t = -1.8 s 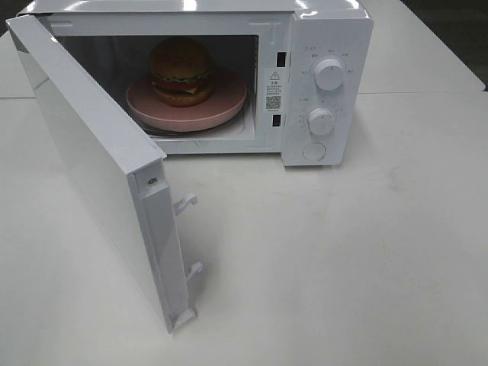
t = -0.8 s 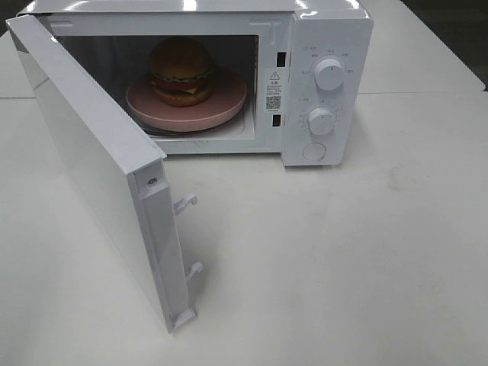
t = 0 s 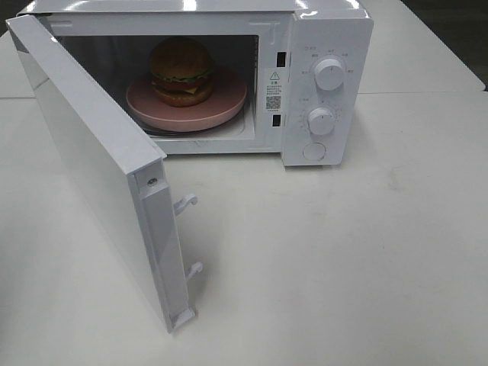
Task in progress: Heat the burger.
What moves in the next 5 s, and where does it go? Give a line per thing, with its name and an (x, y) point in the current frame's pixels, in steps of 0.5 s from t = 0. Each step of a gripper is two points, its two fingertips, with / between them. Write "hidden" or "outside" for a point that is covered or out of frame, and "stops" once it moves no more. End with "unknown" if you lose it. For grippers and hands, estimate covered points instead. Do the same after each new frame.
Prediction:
white microwave door: (98, 162) (98, 162) (106, 158) (115, 153) (126, 147) (154, 123) (164, 107) (166, 100) stops
left gripper: outside outside outside outside (129, 169)/(112, 141) (196, 139)/(171, 119) (243, 110)/(211, 98) (276, 105)/(241, 95) (293, 105)/(256, 96) (290, 95)/(253, 85) (264, 134)/(229, 118)

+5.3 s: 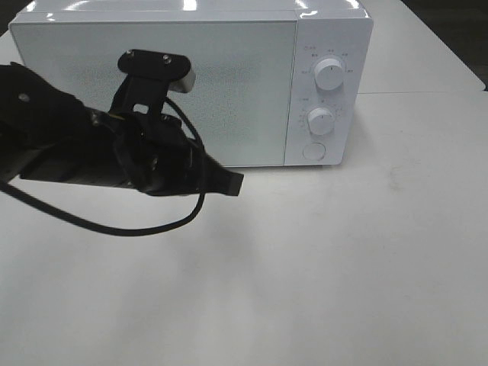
left gripper: (239, 185)/(207, 163) (108, 200)/(104, 171) outside outside outside outside outside outside outside outside outside

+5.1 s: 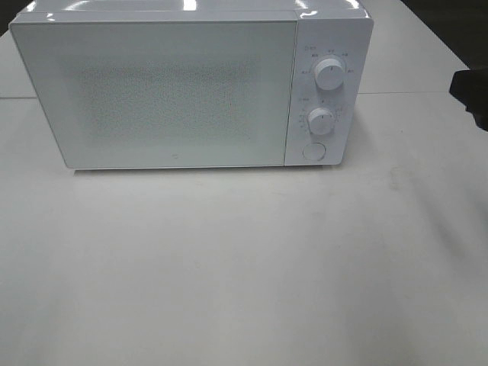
right gripper: (453, 89)/(457, 77) (425, 116)/(421, 96) (384, 162)/(391, 133) (329, 180)/(341, 148) (299, 190)/(314, 157) (288, 187)/(307, 159) (287, 161)/(316, 143) (287, 135)/(325, 127) (307, 125)/(335, 124) (307, 126)/(335, 122) (307, 120)/(334, 127)

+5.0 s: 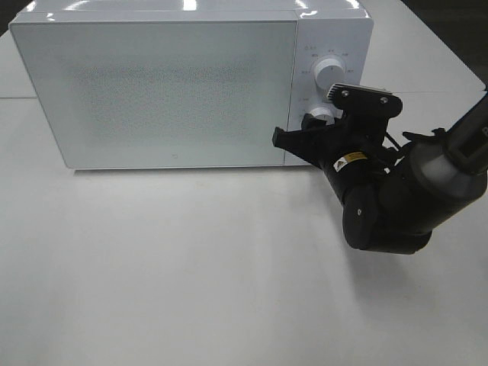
right gripper: (307, 120)/(334, 127) (317, 111)/(325, 134) (323, 110)/(316, 135) (323, 110)/(317, 135) (319, 112)/(314, 137) (312, 115)/(308, 141) (306, 119)/(303, 145) (288, 169)/(296, 169) (278, 212)/(292, 188) (304, 221)/(321, 187) (377, 219)/(392, 192)

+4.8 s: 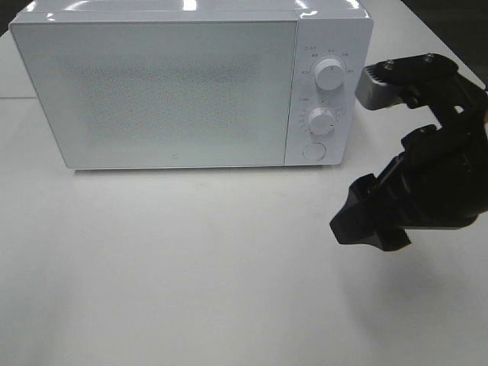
right gripper: (334, 230)/(354, 190) (442, 204)/(450, 194) outside outside outside outside outside (483, 120)/(486, 109) (458, 128)/(461, 117) (395, 157)/(395, 147) (343, 176)/(344, 161)

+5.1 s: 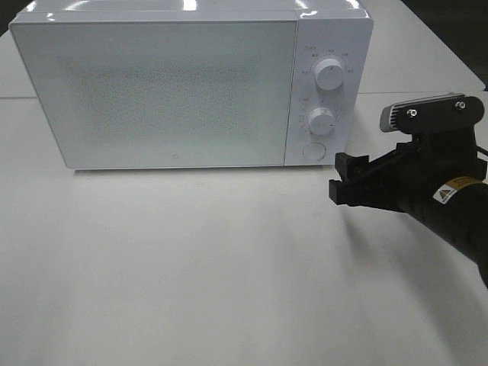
white microwave door: (166, 97) (166, 97) (166, 97) (166, 97) (166, 97) (166, 97) (166, 97) (166, 97) (166, 97) (151, 119) (119, 151)
right gripper: (335, 177)/(339, 161) (300, 169)/(304, 157) (304, 159)/(313, 152) (322, 160)/(325, 167) (332, 165)/(334, 173) (334, 160)/(335, 167) (325, 153)/(326, 161) (316, 150)/(316, 157) (311, 149)/(312, 156) stops

